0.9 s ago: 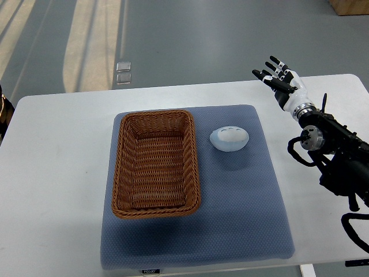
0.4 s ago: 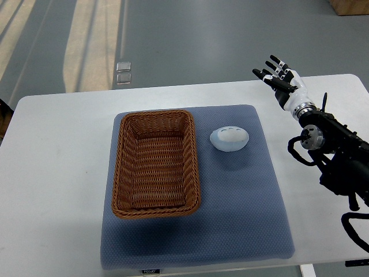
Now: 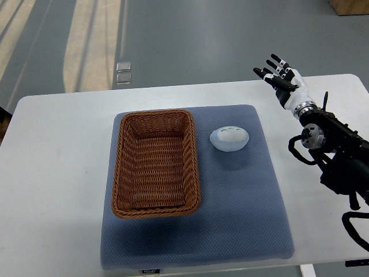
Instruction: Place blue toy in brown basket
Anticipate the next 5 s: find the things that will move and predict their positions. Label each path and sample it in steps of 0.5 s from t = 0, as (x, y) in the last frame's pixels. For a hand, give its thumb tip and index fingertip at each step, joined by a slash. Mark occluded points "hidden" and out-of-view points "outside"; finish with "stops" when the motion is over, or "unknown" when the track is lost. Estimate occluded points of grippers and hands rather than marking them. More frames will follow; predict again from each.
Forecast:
light blue plush toy: (229, 138) (229, 138) (229, 138) (229, 138) (229, 138) (229, 138) (229, 138) (230, 139) (231, 141) (230, 138) (218, 108)
black and white robot hand: (254, 70)/(272, 55) (255, 69)/(273, 55) (262, 64)/(281, 50) (262, 65)/(281, 52) (250, 74)/(252, 48) (237, 84)/(224, 44) (238, 119)/(216, 85) (237, 141)/(214, 115) (233, 151)/(213, 130) (227, 142)/(215, 127) (213, 110)/(204, 95)

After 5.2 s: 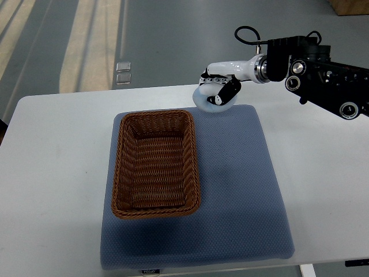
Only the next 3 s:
light blue plush toy: (214, 98) (172, 119) (157, 146) (149, 155) stops
black and white robot hand: (209, 99)/(200, 84) (166, 120)/(157, 104) (155, 150)/(143, 129) (155, 155)/(137, 123) (166, 129)/(153, 97) (207, 95)/(207, 73) (247, 61)/(262, 49)

